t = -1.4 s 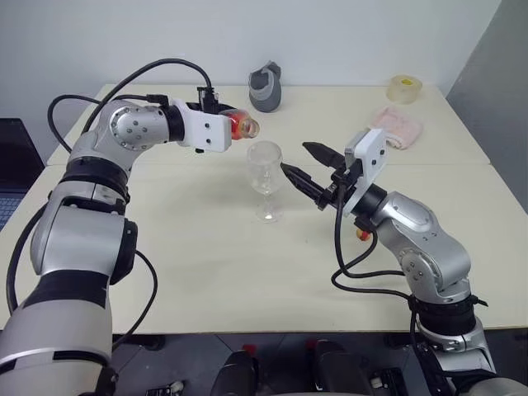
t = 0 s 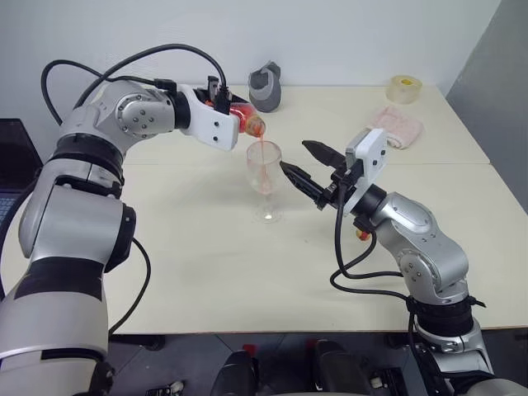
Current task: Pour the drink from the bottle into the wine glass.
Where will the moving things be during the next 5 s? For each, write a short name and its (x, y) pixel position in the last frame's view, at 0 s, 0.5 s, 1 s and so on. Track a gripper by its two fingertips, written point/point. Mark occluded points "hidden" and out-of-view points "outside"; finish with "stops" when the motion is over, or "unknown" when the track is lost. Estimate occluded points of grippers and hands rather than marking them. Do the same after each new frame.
plastic bottle of red drink: (225, 110) (227, 107) (226, 104) (225, 104) (226, 104) (228, 105) (226, 92) (186, 135) (182, 162) (185, 168) (188, 174)
left gripper: (231, 123)/(248, 101) (232, 120)/(249, 99) (230, 118)/(247, 98) (229, 119)/(247, 99) (231, 118)/(246, 96) (233, 117)/(245, 93) (239, 98)/(217, 84) (200, 128)/(172, 129) (194, 154)/(166, 156) (198, 167)/(167, 167) (201, 181)/(168, 178)
right gripper: (280, 162)/(302, 142) (279, 161)/(301, 141) (279, 161)/(301, 141) (279, 160)/(301, 140) (279, 160)/(301, 141) (279, 161)/(301, 141) (280, 169)/(300, 147) (290, 223)/(304, 196) (290, 237)/(304, 208) (290, 234)/(304, 206) (290, 232)/(304, 204)

